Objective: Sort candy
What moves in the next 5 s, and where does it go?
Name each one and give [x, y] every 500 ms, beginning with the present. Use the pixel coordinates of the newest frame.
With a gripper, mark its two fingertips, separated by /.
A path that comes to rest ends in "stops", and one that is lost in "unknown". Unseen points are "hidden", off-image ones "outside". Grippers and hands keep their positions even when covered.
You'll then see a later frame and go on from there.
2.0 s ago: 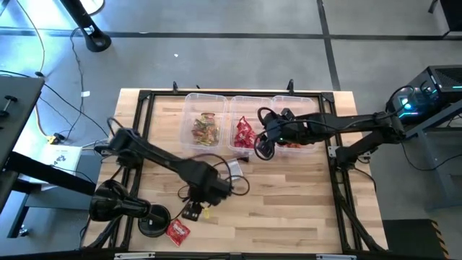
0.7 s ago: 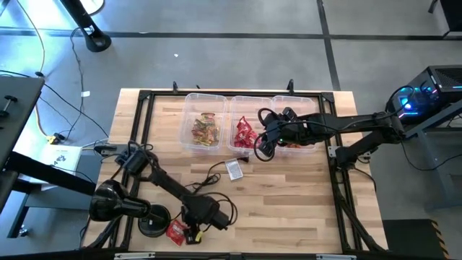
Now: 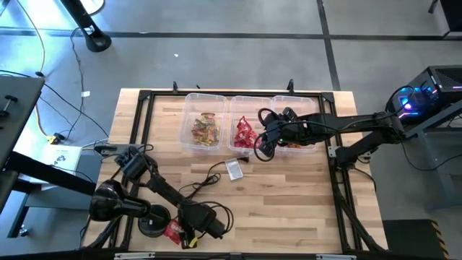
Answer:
red candy packet: [175, 231] [186, 216] [231, 186] [253, 140] [253, 125] [252, 134] [253, 141] stops
robot's left gripper: [178, 223]/[179, 234] [191, 217]/[191, 218] [233, 183]/[233, 183] [260, 129]/[260, 129] [257, 121]/[257, 121] [248, 117]/[250, 121] [223, 116]/[221, 125] [200, 128]/[198, 133] [197, 137]/[196, 140] stops
robot's right gripper: [260, 135]/[267, 124] [262, 135]/[269, 124] [277, 124]/[285, 113] [293, 115]/[302, 106] [296, 117]/[304, 107] [296, 112]/[306, 104] [289, 116]/[299, 109] [283, 127]/[293, 122] [291, 129]/[301, 123] [298, 131]/[304, 126] [295, 133]/[295, 133]

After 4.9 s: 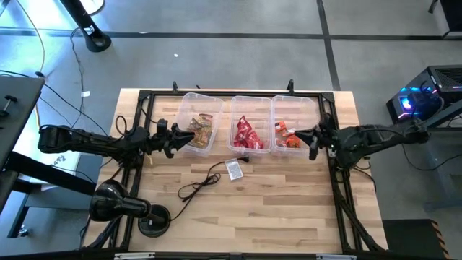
robot's left gripper: [195, 134]/[195, 138] [195, 134]/[195, 137] [191, 132]/[190, 136] [175, 127]/[173, 130] [166, 125]/[163, 128] [182, 139]/[182, 142] stops
robot's right gripper: [294, 132]/[294, 132] [298, 147]/[298, 147] [291, 150]/[291, 150] stops

